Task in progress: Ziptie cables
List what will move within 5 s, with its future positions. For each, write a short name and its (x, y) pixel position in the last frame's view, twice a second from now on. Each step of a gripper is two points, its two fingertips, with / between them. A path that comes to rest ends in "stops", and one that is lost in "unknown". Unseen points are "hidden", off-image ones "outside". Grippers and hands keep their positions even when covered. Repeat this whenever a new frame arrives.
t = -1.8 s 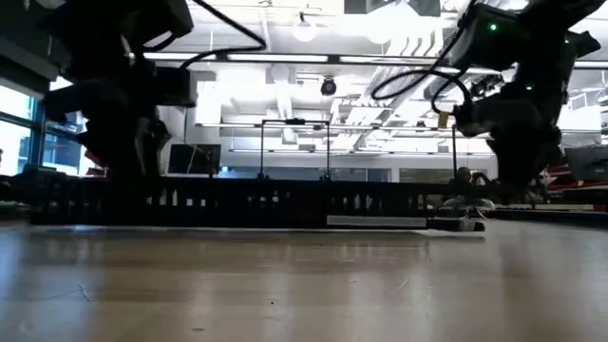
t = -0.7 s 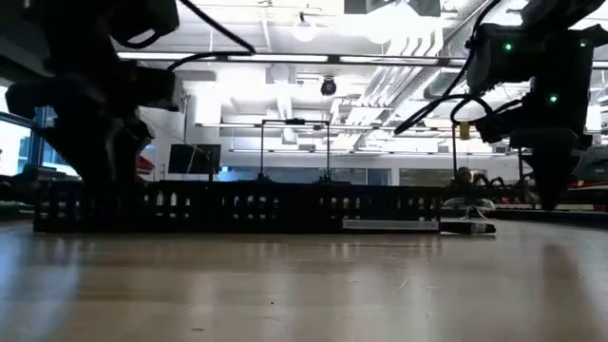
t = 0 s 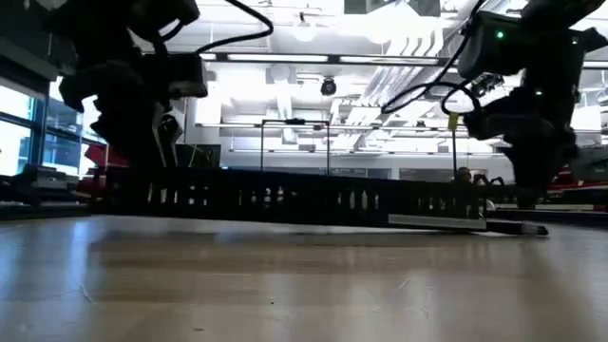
black slotted cable tray: (288, 200) (278, 208) (281, 208) (294, 206) (287, 207) (286, 208) (296, 208) (304, 208) (304, 208) (308, 208) (298, 208)
black cable bundle with connector: (335, 209) (325, 216) (329, 216) (340, 214) (332, 215) (331, 216) (346, 216) (353, 216) (353, 216) (357, 216) (345, 215)
left gripper: (161, 197)/(171, 192) (126, 212)/(136, 208) (125, 217)/(136, 213) (144, 206)/(155, 203) (121, 210)/(131, 207) (112, 216)/(122, 212) (149, 206)/(160, 202) (132, 184)/(146, 178) (130, 218)/(143, 214) (140, 212)/(151, 208) (134, 210)/(145, 206)
right gripper: (524, 211)/(530, 209) (521, 211)/(526, 209) (539, 218)/(544, 216) (505, 218)/(511, 216) (502, 218)/(507, 216) (518, 218)/(523, 216) (502, 217)/(507, 215) (522, 217)/(527, 215) (517, 217)/(523, 215) (532, 219)/(538, 217) (525, 219)/(531, 218)

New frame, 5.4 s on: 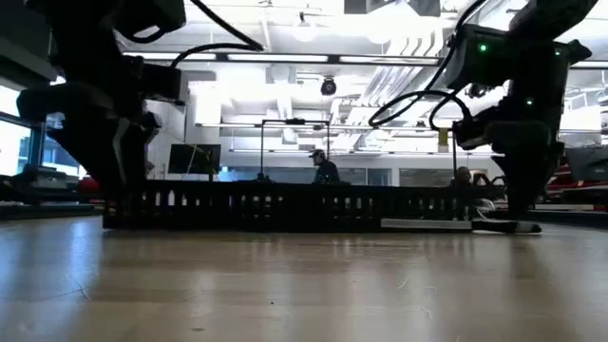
black slotted cable tray: (287, 207) (275, 207) (275, 207) (295, 207) (307, 207) stops
black cable bundle with connector: (333, 215) (318, 215) (318, 215) (336, 215) (348, 215) (352, 215) (356, 216) stops
left gripper: (127, 209)/(138, 205) (128, 179)/(141, 173) (76, 204)/(91, 199) (113, 213)/(125, 207) (134, 216)/(144, 210) (132, 213)/(142, 206) (129, 210)/(140, 203) (127, 228)/(140, 220) (124, 217)/(141, 212) (145, 210)/(157, 204) (151, 203)/(161, 197)
right gripper: (515, 219)/(521, 218) (509, 219)/(515, 217) (508, 217)/(514, 215) (493, 217)/(499, 215) (486, 217)/(492, 215) (489, 218)/(495, 216) (493, 219)/(499, 217) (490, 219)/(496, 217) (496, 219)/(502, 217) (494, 219)/(500, 217) (503, 216)/(509, 214)

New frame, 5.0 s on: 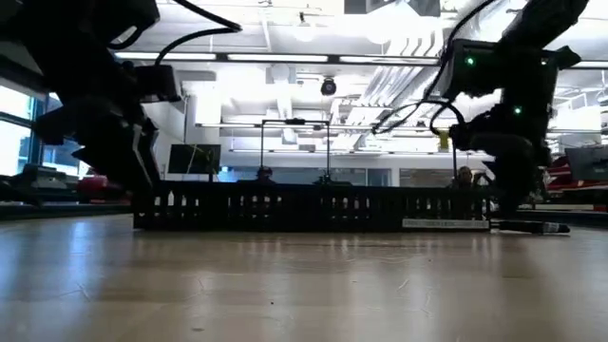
right gripper: (503, 216)/(509, 214) (500, 216)/(505, 214) (496, 217)/(502, 215) (496, 197)/(502, 195) (495, 197)/(501, 195) (517, 203)/(523, 201) (499, 203)/(505, 201) (482, 203)/(487, 201) stops

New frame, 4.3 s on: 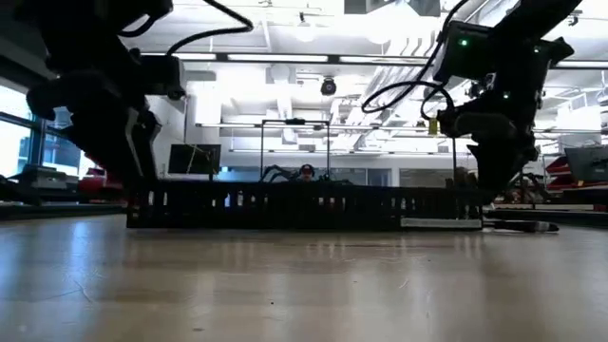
black slotted cable tray: (304, 206) (305, 207) (305, 208) (302, 208) (293, 207) (305, 204) (295, 208) (295, 208) (294, 208) (330, 210) (327, 210)
black cable bundle with connector: (352, 214) (354, 214) (355, 215) (353, 215) (347, 215) (362, 213) (352, 216) (352, 216) (350, 216) (388, 219) (387, 219)
left gripper: (143, 199)/(155, 193) (141, 201)/(153, 195) (140, 203)/(152, 197) (133, 205)/(146, 198) (118, 206)/(133, 200) (128, 197)/(142, 192) (113, 190)/(129, 186) (133, 138)/(142, 131) (150, 144)/(165, 136) (174, 126)/(191, 114) (213, 76)/(223, 54)
right gripper: (482, 204)/(487, 202) (479, 203)/(485, 201) (477, 201)/(482, 199) (475, 200)/(480, 199) (474, 200)/(480, 199) (500, 199)/(505, 197) (454, 150)/(459, 150) (338, 102)/(342, 105) (283, 192)/(289, 195) (286, 198)/(293, 200) (348, 119)/(353, 123)

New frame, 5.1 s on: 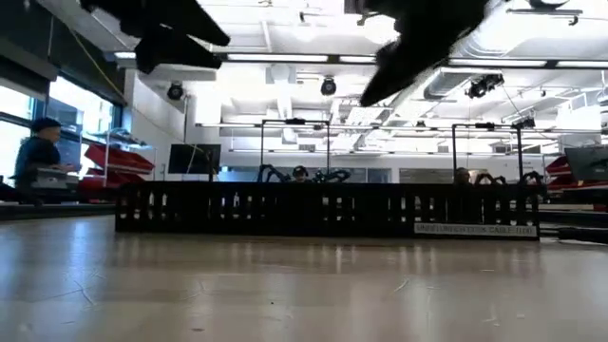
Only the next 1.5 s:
left gripper: (220, 66)/(229, 42) (199, 67)/(205, 49) (177, 68)/(181, 56) (156, 69)/(158, 63)
right gripper: (360, 104)/(365, 107) (401, 90)/(411, 112) (442, 76)/(457, 117) (483, 62)/(503, 123)

